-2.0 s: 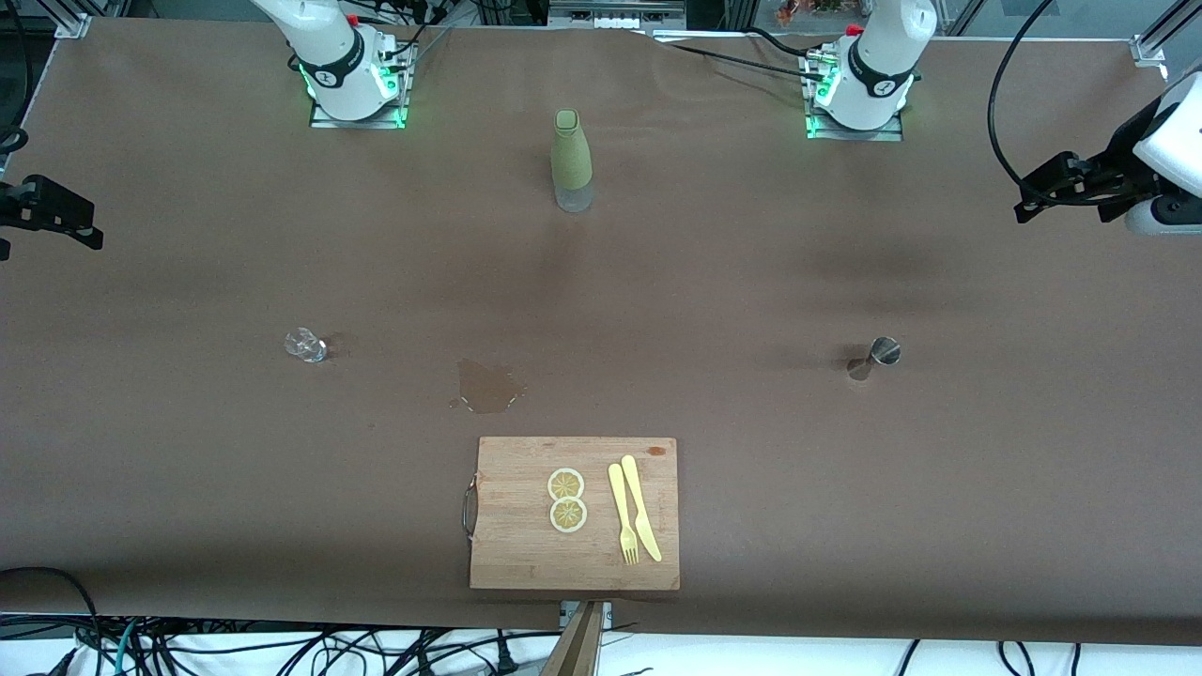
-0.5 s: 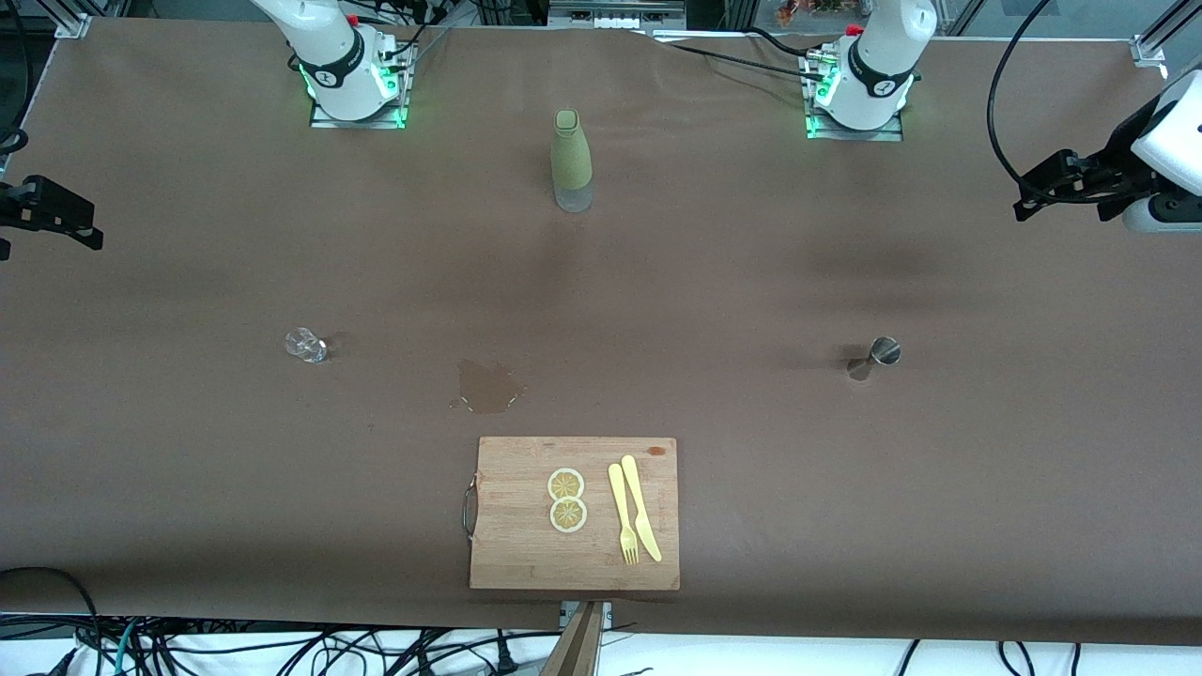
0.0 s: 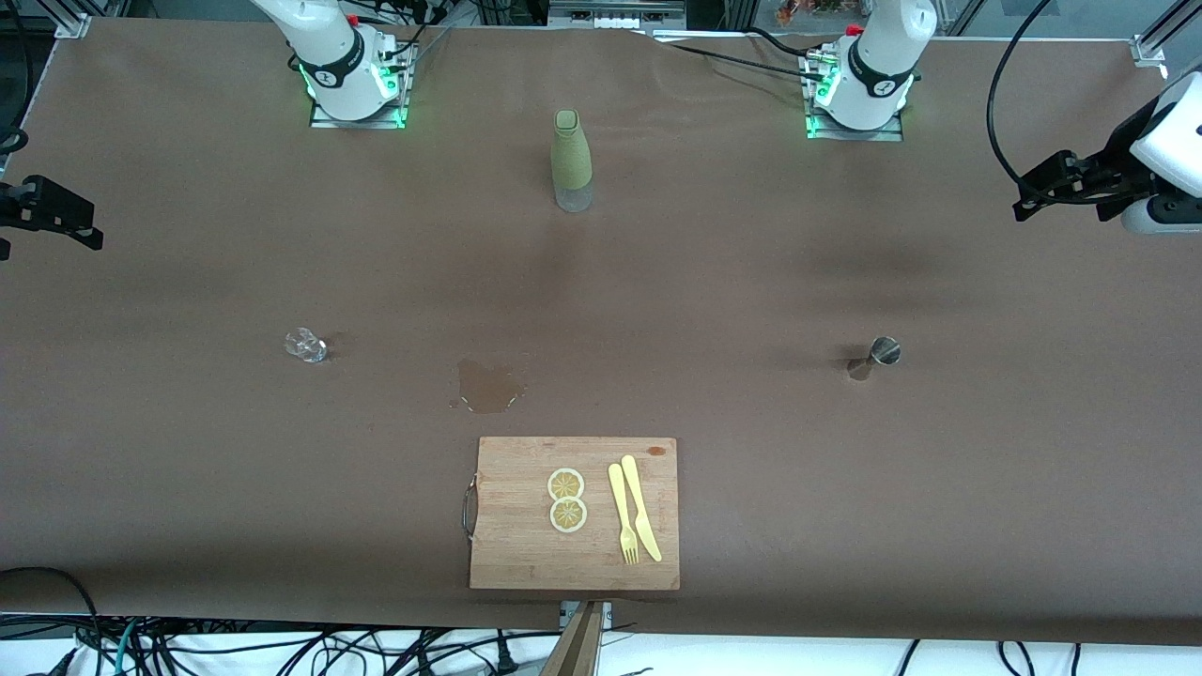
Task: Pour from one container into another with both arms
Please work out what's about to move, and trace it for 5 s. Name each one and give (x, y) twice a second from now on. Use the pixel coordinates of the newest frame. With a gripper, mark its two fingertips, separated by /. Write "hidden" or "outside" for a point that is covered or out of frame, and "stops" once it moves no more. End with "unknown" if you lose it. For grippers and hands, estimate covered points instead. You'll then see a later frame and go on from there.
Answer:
robot's left gripper: (1019, 214)/(1095, 213) (1019, 214)/(1095, 213) (1018, 214)/(1094, 213) (1017, 214)/(1093, 215) (1044, 232)/(1112, 256) (1039, 262)/(1080, 304) (1019, 281)/(1035, 334) (946, 298)/(948, 349) (909, 322)/(917, 370) (891, 334)/(901, 380) (874, 344)/(885, 391)
robot's right gripper: (8, 252)/(94, 243) (7, 252)/(93, 243) (6, 251)/(93, 243) (5, 251)/(92, 243) (5, 251)/(91, 243) (4, 251)/(91, 243) (35, 270)/(116, 261) (84, 296)/(155, 286) (101, 309)/(165, 292) (151, 357)/(185, 318) (218, 385)/(231, 335)

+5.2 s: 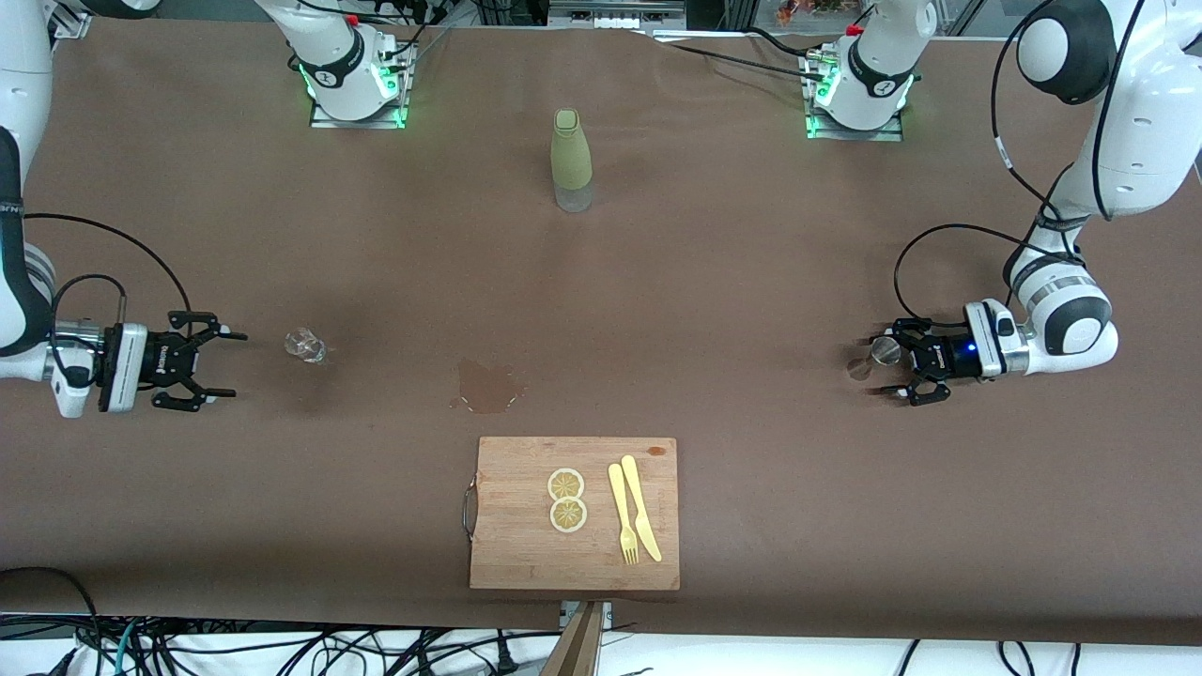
small clear glass cup: (306, 346) (306, 346) (306, 346) (306, 346) (306, 346) (306, 346) (306, 346) (308, 348) (309, 350) (306, 361) (312, 385)
metal jigger: (873, 359) (873, 359) (873, 359) (873, 359) (873, 358) (874, 356) (877, 352) (790, 358) (669, 359) (559, 355) (497, 360)
robot's left gripper: (870, 344)/(881, 390) (863, 351)/(869, 384) (859, 354)/(864, 380) (861, 351)/(867, 377) (863, 357)/(865, 368) (864, 358)/(866, 369) (875, 351)/(875, 363) (802, 361)/(802, 374) (657, 354)/(657, 367) (567, 351)/(568, 363) (506, 352)/(510, 363)
robot's right gripper: (236, 391)/(246, 339) (265, 380)/(268, 329) (281, 370)/(282, 321) (293, 372)/(294, 323) (306, 370)/(306, 322) (318, 375)/(319, 327) (327, 375)/(328, 329) (336, 368)/(336, 333) (340, 359)/(340, 340) (338, 365)/(338, 350) (347, 389)/(346, 373)

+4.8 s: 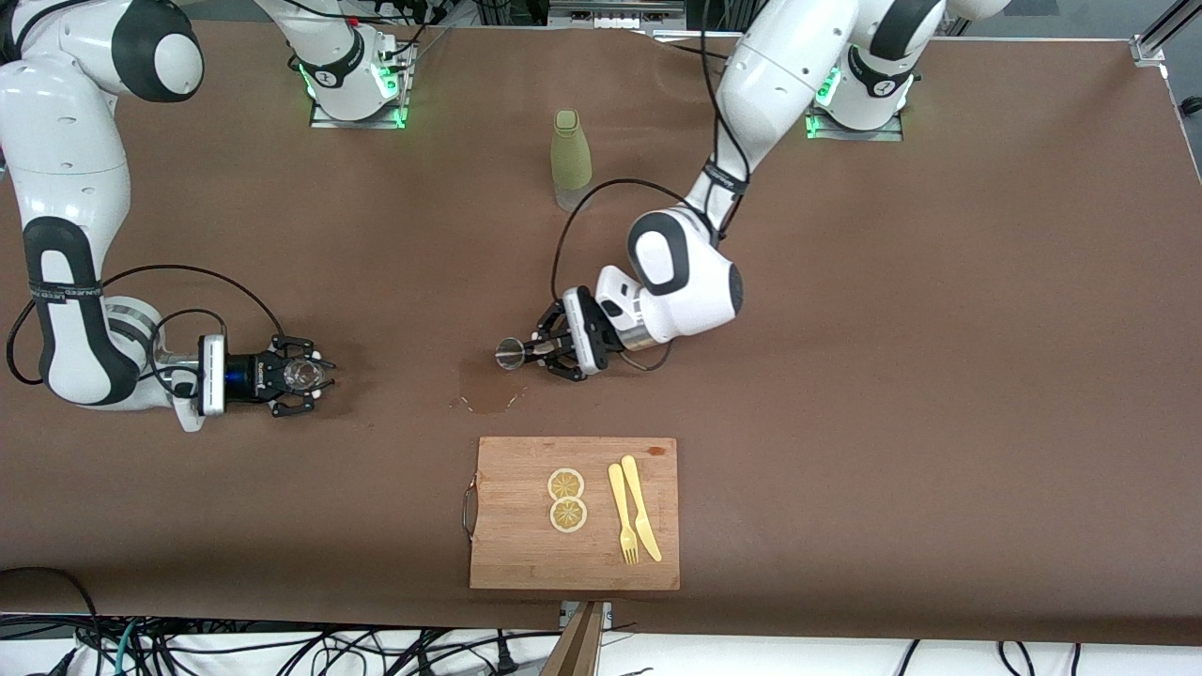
small clear glass cup: (304, 376) (329, 397) (363, 409) (382, 397) (398, 386) (403, 374) (411, 370) (422, 368) stops
metal jigger: (511, 355) (479, 362) (461, 355) stops
robot's left gripper: (525, 349)/(528, 360) (492, 356)/(496, 367) (471, 347)/(476, 357) stops
robot's right gripper: (339, 380)/(339, 364) (363, 405)/(363, 388) (399, 411)/(398, 394) (417, 398)/(415, 381) (426, 382)/(422, 365) (426, 368)/(422, 351) (435, 364)/(430, 348) (444, 363)/(440, 346) stops

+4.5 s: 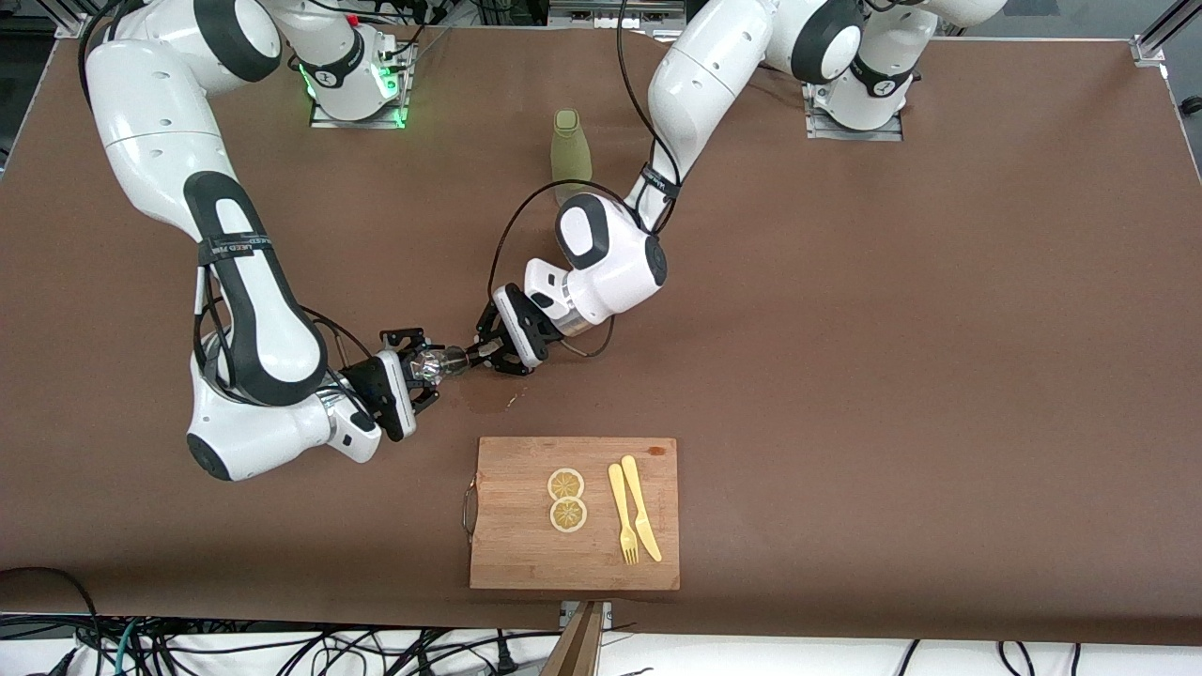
small clear glass cup: (430, 366) (429, 365) (427, 363) (427, 362) (432, 361) (436, 361) (438, 361) (436, 361) (419, 366) (396, 377) (375, 383)
metal jigger: (454, 359) (455, 360) (456, 361) (457, 363) (458, 364) (458, 364) (458, 364) (458, 364) (459, 365) (486, 369) (577, 373)
robot's left gripper: (468, 353)/(473, 363) (468, 354)/(473, 364) (469, 355)/(474, 366) (469, 355)/(474, 366) (470, 356)/(475, 367) (470, 356)/(475, 367) (470, 356)/(475, 367) (470, 356)/(475, 367) (470, 357)/(475, 367) (477, 368)/(482, 379) (517, 410)/(520, 422)
robot's right gripper: (447, 361)/(443, 344) (443, 359)/(440, 342) (441, 358)/(438, 341) (440, 357)/(437, 341) (444, 355)/(441, 339) (444, 354)/(442, 338) (441, 357)/(439, 340) (446, 355)/(444, 337) (435, 361)/(431, 343) (417, 377)/(413, 358) (384, 407)/(381, 388)

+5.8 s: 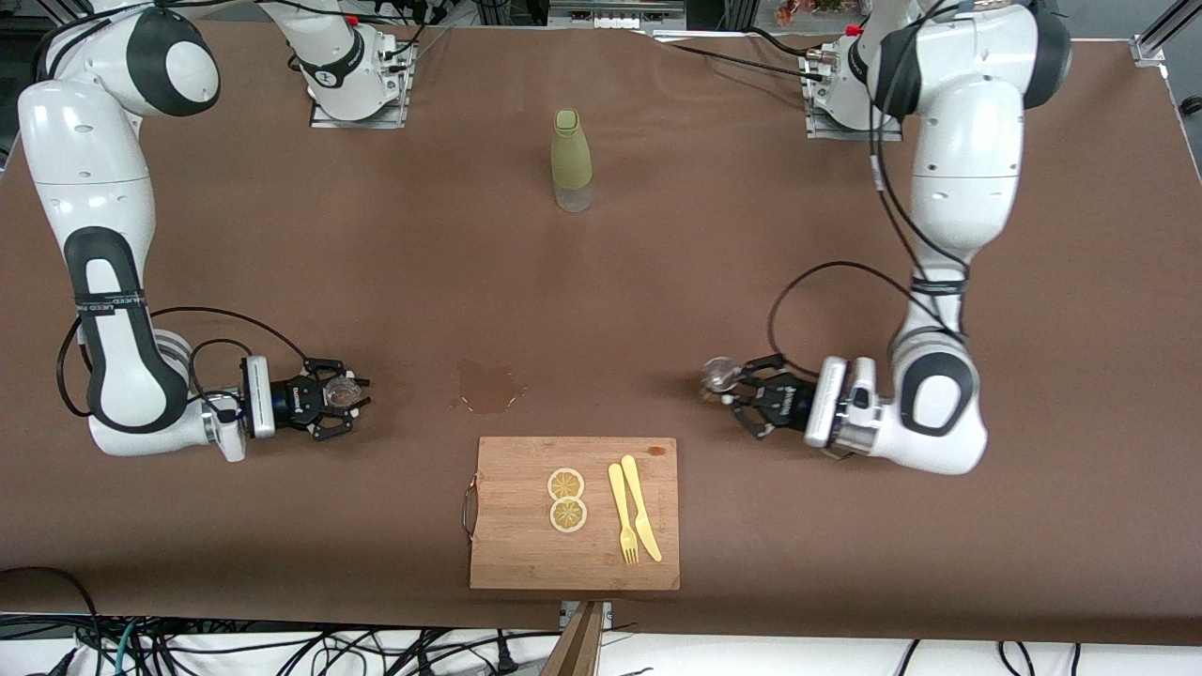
metal jigger: (716, 379) (800, 361) (884, 343) (896, 338) stops
robot's left gripper: (707, 377)/(704, 389) (839, 350)/(834, 361) (881, 337)/(877, 348) (887, 333)/(883, 343) (890, 332)/(885, 342) (899, 329)/(892, 346) (915, 318)/(897, 361) (989, 352)/(981, 397) (1125, 345)/(1133, 404) (1170, 256)/outside (1103, 216)/(1181, 259)
robot's right gripper: (375, 399)/(372, 382) (376, 382)/(374, 365) (375, 382)/(372, 358) (358, 390)/(351, 344) (316, 389)/(309, 341) (256, 399)/(251, 345) (212, 389)/(213, 333) (144, 357)/(172, 305) (120, 316)/(177, 290) (119, 253)/(190, 248) (104, 216)/(180, 215)

